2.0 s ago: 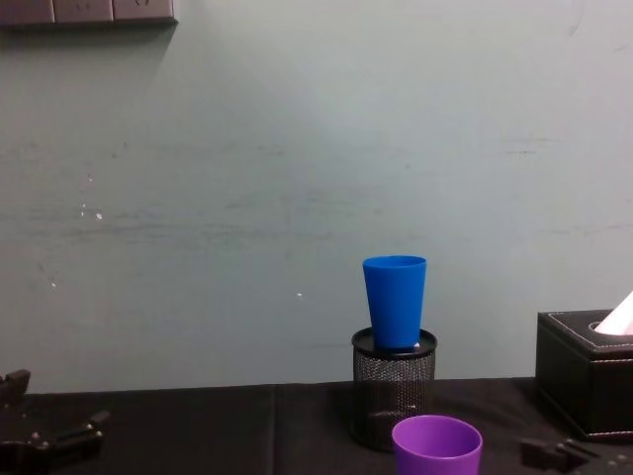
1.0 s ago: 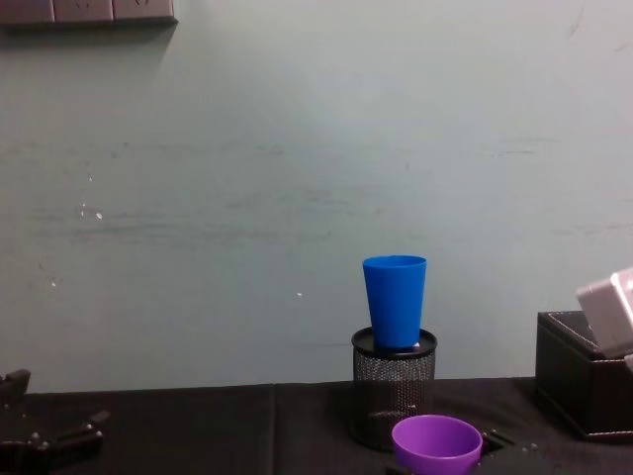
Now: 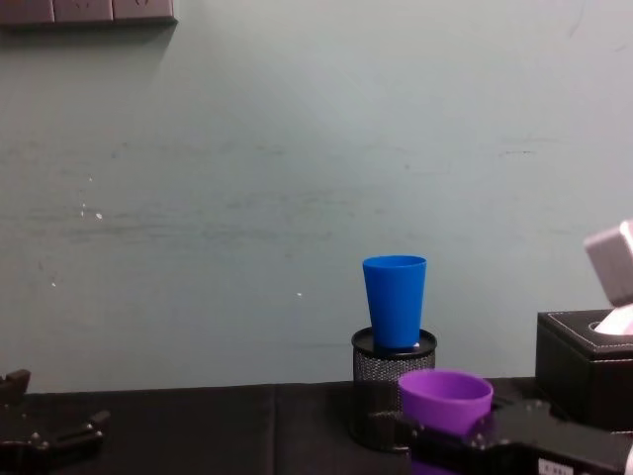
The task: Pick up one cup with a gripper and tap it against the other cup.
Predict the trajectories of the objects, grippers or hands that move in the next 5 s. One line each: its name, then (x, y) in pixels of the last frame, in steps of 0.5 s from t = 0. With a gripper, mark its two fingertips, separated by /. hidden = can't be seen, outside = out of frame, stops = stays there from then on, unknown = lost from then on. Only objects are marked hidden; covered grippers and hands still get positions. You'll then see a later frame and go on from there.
purple plastic cup: (444, 435) (454, 372) stops
right gripper: (399, 429)/(450, 404) (405, 364)/(459, 338) stops

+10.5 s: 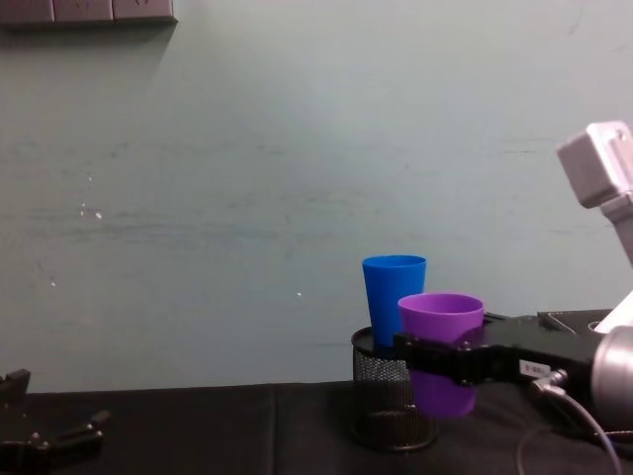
purple plastic cup: (442, 353) (431, 342) (419, 330) (418, 324) (415, 321) stops
right gripper: (397, 345)/(443, 325) (387, 334)/(430, 316) (377, 322)/(418, 307) (376, 316)/(416, 302) (375, 313)/(412, 300) stops

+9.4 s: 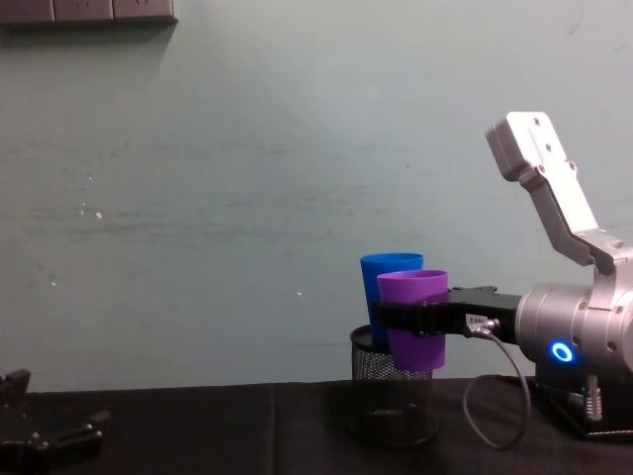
purple plastic cup: (414, 320) (414, 320) (414, 320) (419, 329) (447, 384) (458, 439) (457, 465) (460, 470) stops
right gripper: (374, 312)/(410, 299) (374, 312)/(410, 299) (374, 312)/(410, 299) (378, 322)/(415, 308) (398, 375)/(446, 354) (408, 436)/(461, 409) (407, 467)/(463, 438) (405, 470)/(472, 438) (425, 452)/(502, 418) (462, 423)/(540, 386) (498, 394)/(578, 355)

